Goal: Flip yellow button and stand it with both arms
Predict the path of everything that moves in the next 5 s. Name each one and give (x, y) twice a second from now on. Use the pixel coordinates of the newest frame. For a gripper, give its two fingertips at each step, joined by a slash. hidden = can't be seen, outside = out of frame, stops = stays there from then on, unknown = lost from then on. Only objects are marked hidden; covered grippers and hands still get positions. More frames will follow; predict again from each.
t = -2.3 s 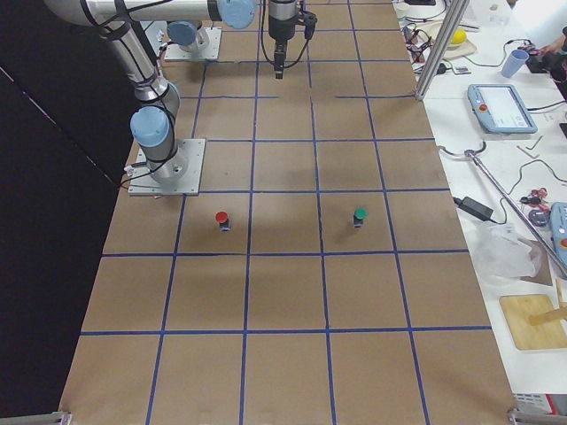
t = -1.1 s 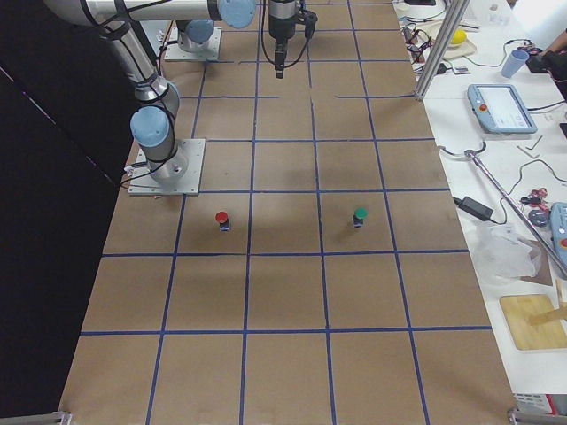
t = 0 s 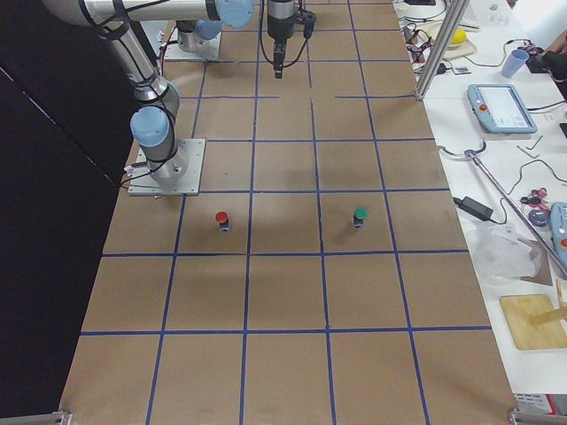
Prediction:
robot's left gripper: outside/(292, 4) (288, 3)/(291, 11) (286, 4)/(288, 11) (288, 5)/(289, 9) (291, 3)/(292, 6) (281, 16)/(281, 15) (270, 16)/(269, 11) (267, 7)/outside outside stops
robot's right gripper: (281, 61)/(278, 78) (280, 61)/(277, 78) (280, 60)/(277, 77) (281, 60)/(278, 77) (281, 61)/(278, 77) (280, 60)/(278, 77) (281, 59)/(277, 77) (296, 42)/(281, 61) (303, 12)/(281, 30) outside/(269, 9) outside/(260, 11)

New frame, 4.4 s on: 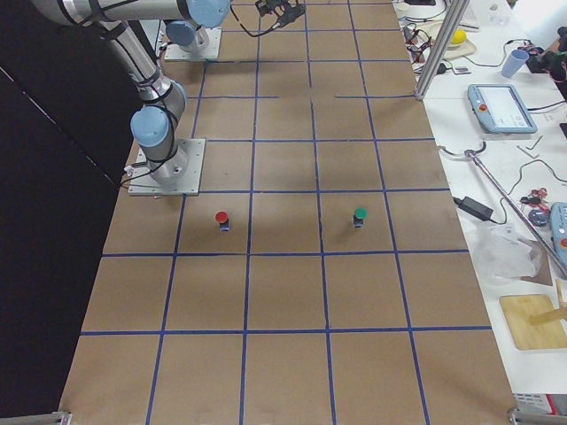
yellow button: hidden hidden hidden hidden hidden hidden hidden hidden hidden (289, 105) (292, 139)
robot's left gripper: outside outside outside outside outside outside outside (271, 2)/outside (281, 11)/outside (299, 2)/(294, 2) outside
robot's right gripper: outside/(271, 12) outside/(261, 11) outside/(256, 9) outside/(255, 4) outside/(256, 4) outside/(261, 2) outside/(262, 1) (278, 11)/(267, 18) (288, 53)/(281, 63) (296, 96)/(298, 106) (305, 141)/(311, 149)

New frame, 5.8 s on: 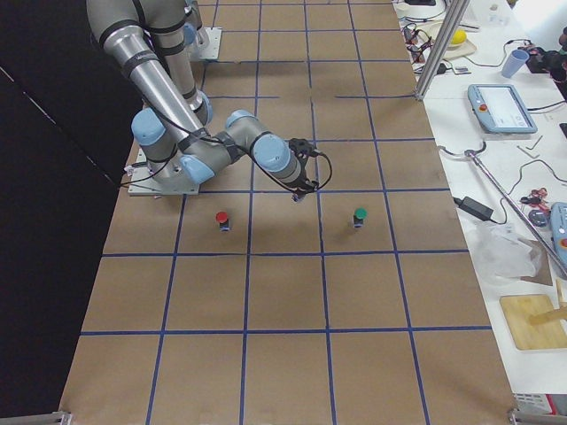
yellow button: (298, 195) (297, 204) (297, 213) stops
robot's right gripper: (299, 184)/(309, 188) (296, 204)/(306, 206) (294, 209)/(305, 210) (288, 206)/(311, 211) (286, 194)/(308, 207) (283, 151)/(297, 171) (284, 103)/(284, 128) (290, 77)/(284, 99) (281, 55)/(275, 73) (278, 51)/(272, 68) (286, 63)/(278, 81)

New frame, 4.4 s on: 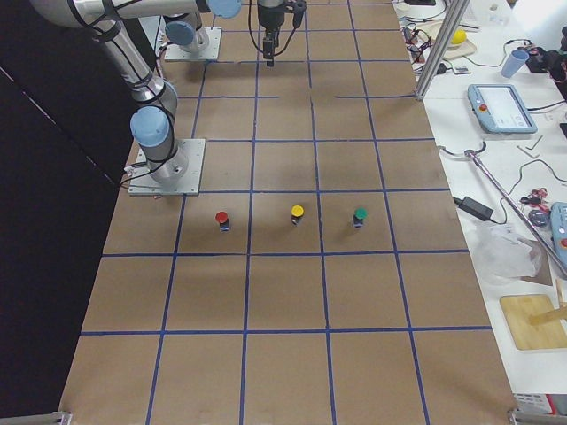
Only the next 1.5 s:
robot's right gripper: (276, 49)/(271, 66) (285, 61)/(278, 79) (286, 62)/(277, 80) (282, 58)/(277, 76)

